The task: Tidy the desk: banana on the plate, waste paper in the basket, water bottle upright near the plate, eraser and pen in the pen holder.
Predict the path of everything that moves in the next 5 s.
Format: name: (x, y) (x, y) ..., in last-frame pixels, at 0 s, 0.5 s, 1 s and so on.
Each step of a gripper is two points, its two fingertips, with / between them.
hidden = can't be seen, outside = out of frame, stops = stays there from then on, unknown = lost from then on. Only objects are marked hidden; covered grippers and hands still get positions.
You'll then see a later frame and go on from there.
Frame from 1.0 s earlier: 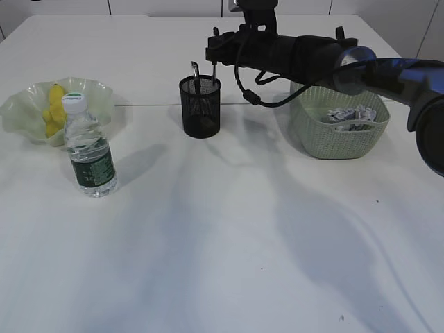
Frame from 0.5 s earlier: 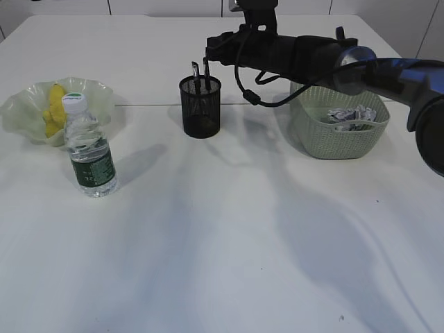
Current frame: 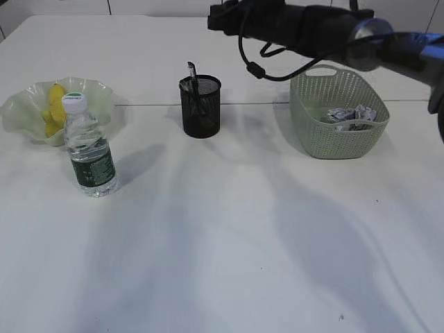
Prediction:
robot's right gripper: (213, 13)/(221, 12) outside outside outside stops

